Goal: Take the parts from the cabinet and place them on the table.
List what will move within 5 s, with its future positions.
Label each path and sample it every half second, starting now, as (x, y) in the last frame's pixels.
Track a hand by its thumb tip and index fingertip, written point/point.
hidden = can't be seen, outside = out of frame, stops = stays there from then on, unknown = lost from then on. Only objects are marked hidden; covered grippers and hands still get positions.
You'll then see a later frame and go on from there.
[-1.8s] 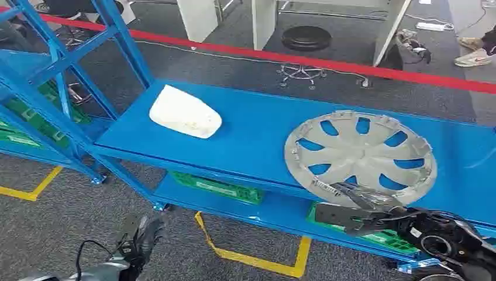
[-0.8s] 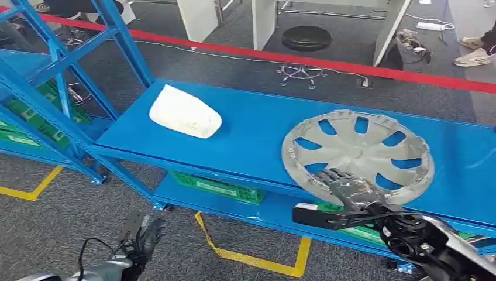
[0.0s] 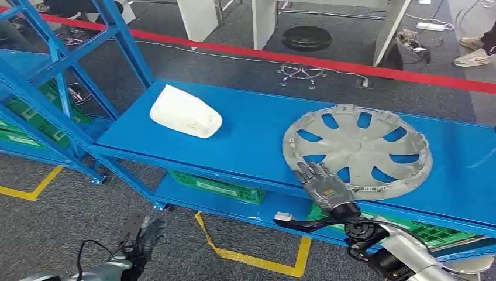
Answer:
right robot hand: (313, 194)/(295, 171) (314, 193)/(295, 168) (312, 185)/(296, 158) (343, 172)/(334, 119) (351, 164)/(354, 120) (362, 168)/(388, 127) (390, 173)/(413, 129) (385, 178)/(403, 134) (363, 185)/(374, 144) (346, 189)/(352, 152) (342, 188)/(348, 150)

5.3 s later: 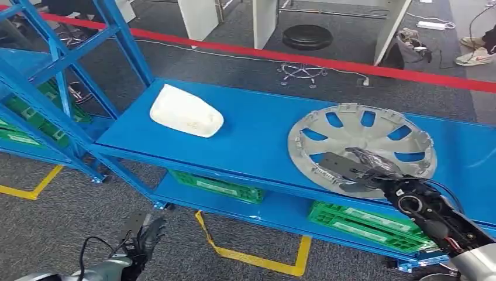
grey plastic hubcap: (361, 151) (359, 153) (357, 154) (348, 162) (337, 168) (333, 168) (333, 168) (330, 160) (326, 153) stops
right robot hand: (340, 186)/(346, 149) (326, 186)/(329, 150) (312, 186)/(313, 151) (292, 188)/(293, 153) (275, 193)/(275, 156) (271, 193)/(271, 157) (271, 192)/(271, 156) (275, 187)/(273, 158) (278, 182)/(275, 161) stops

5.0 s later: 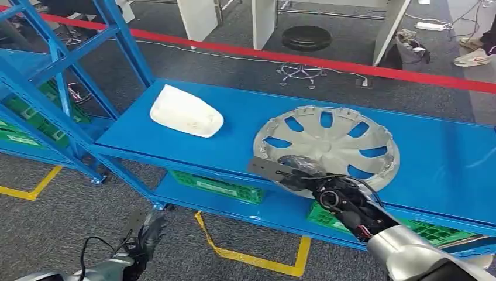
grey plastic hubcap: (326, 153) (332, 147) (339, 133) (346, 119) (346, 104) (343, 85) (339, 80) (334, 80) (320, 88) (313, 92) (319, 87)
right robot hand: (280, 181)/(277, 160) (285, 168)/(290, 149) (306, 142)/(313, 124) (327, 116)/(336, 100) (337, 96)/(346, 80) (344, 73)/(352, 56) (347, 61)/(358, 46) (348, 51)/(363, 39) (341, 62)/(351, 48) (334, 70)/(344, 54) (332, 65)/(343, 48)

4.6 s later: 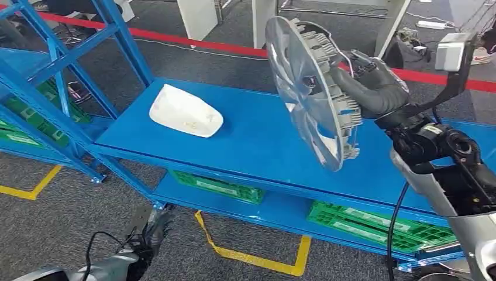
grey plastic hubcap: (312, 93) (321, 85) (317, 82) (321, 78) (334, 72) (328, 72) (325, 73) (322, 75) (320, 87) (328, 92) (316, 95)
left robot hand: (169, 213)/(157, 208) (167, 214)/(155, 209) (165, 215)/(153, 210) (163, 216)/(151, 211) stops
right robot hand: (332, 71)/(343, 55) (332, 64)/(343, 47) (331, 60)/(342, 43) (334, 57)/(345, 42) (341, 53)/(353, 40) (341, 57)/(353, 43) (335, 64)/(346, 45) (329, 71)/(339, 47) (329, 80)/(340, 57) (325, 85)/(336, 63) (329, 85)/(339, 64)

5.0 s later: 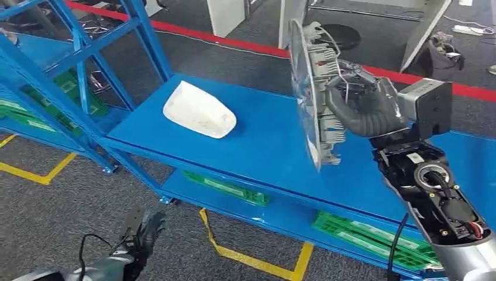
grey plastic hubcap: (316, 95) (321, 95) (325, 95) (327, 93) (323, 94) (337, 108) (369, 114) (386, 119) (331, 133) (277, 147) (247, 158)
right robot hand: (329, 85)/(339, 64) (332, 85)/(341, 63) (335, 85)/(343, 62) (330, 84)/(340, 61) (331, 87)/(341, 64) (339, 105)/(348, 81) (375, 114)/(386, 88) (398, 122)/(410, 94) (345, 137)/(348, 108) (292, 152)/(285, 122) (263, 163)/(251, 133)

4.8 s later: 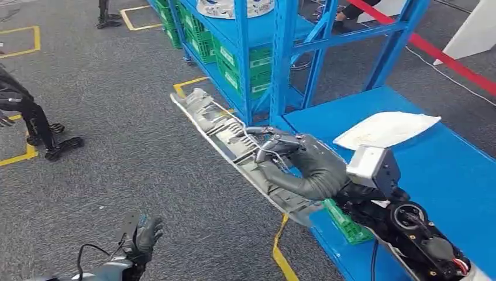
grey plastic hubcap: (244, 155) (251, 162) (258, 170) (265, 177) (271, 177) (277, 177) stops
right robot hand: (260, 161)/(248, 130) (267, 166)/(255, 136) (273, 172)/(263, 142) (279, 178)/(270, 148) (286, 178)/(277, 150) (293, 178)/(283, 151) stops

